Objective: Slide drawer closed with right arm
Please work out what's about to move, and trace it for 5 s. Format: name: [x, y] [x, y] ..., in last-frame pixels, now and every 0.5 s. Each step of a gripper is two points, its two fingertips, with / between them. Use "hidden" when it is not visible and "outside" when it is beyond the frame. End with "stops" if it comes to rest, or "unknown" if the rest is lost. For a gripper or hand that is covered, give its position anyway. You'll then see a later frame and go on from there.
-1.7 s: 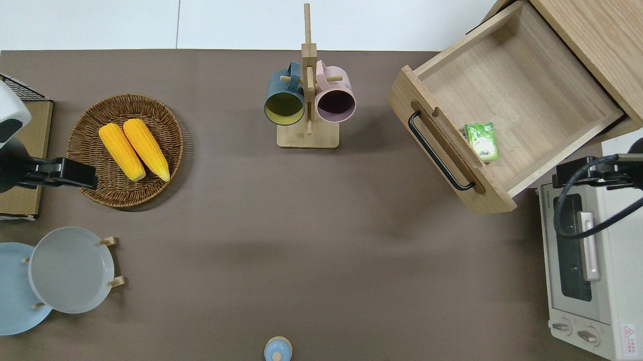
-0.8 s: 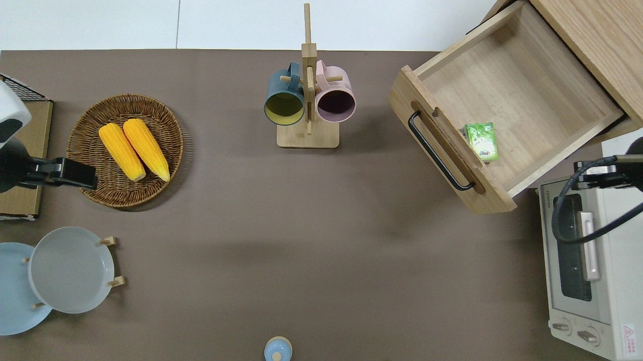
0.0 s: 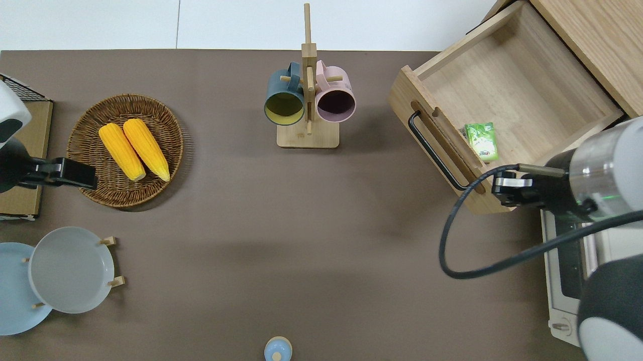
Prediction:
wooden drawer with black handle: [506, 106] [506, 106] [506, 106] [506, 106] [507, 106] [509, 105] [521, 96] [542, 82] [562, 68] [582, 55] [596, 44]
right gripper: [506, 183]/[504, 197] [437, 196]/[440, 209] [428, 182]/[434, 194] [424, 166]/[431, 178] [422, 152]/[430, 163] [433, 147]/[441, 158] [450, 136]/[458, 147] [471, 122]/[479, 133] [491, 108]/[499, 119] [511, 95]/[519, 106] [527, 84]/[535, 96]

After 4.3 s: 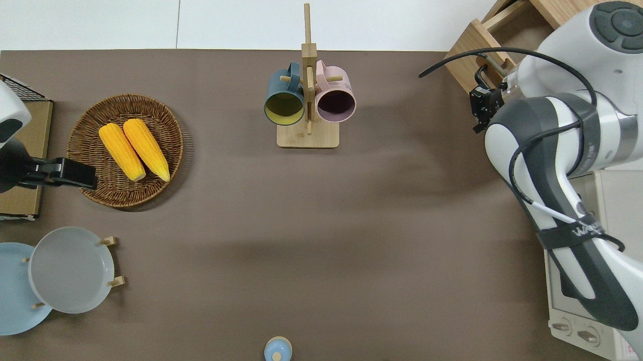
wooden drawer with black handle: [577, 58] [591, 48] [606, 37] [610, 34] stops
right gripper: [505, 98]/[513, 109] [521, 88]/[529, 99] [537, 78]/[545, 89] [540, 75]/[548, 86] [541, 74]/[549, 85] [519, 86]/[527, 97] [515, 112]/[522, 124] [534, 145]/[538, 158] [551, 172]/[552, 186] [554, 176]/[553, 190] [542, 170]/[541, 185]

